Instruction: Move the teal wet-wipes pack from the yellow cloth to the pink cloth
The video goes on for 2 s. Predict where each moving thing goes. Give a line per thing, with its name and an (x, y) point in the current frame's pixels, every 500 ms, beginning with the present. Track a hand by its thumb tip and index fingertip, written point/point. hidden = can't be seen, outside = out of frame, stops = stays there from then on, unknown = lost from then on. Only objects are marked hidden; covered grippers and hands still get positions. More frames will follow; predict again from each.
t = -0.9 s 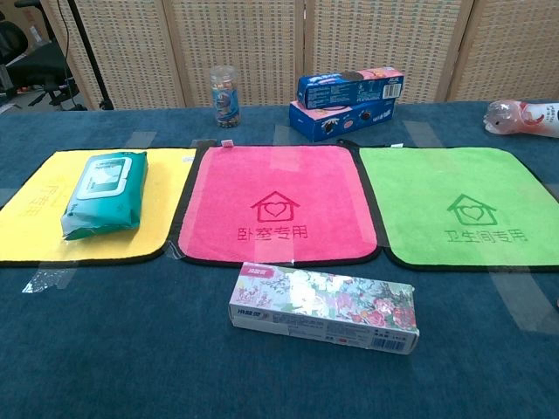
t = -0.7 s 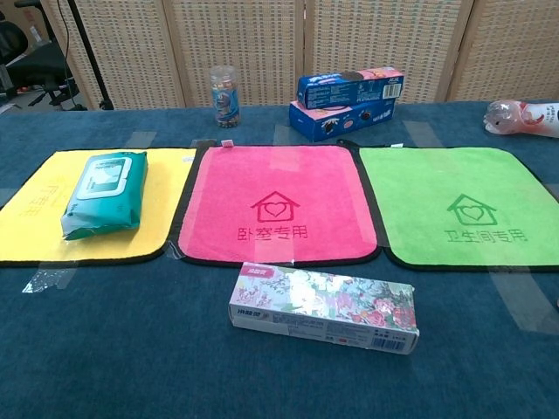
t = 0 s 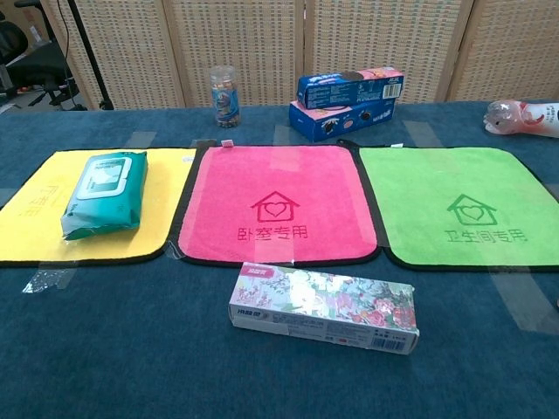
teal wet-wipes pack: (107, 195) (107, 195) (107, 195) (152, 190) (216, 189)
five-fingered robot hand: outside (2, 148)/(26, 134) (56, 161)/(76, 145) (120, 156)/(132, 139) (194, 156)/(200, 140)

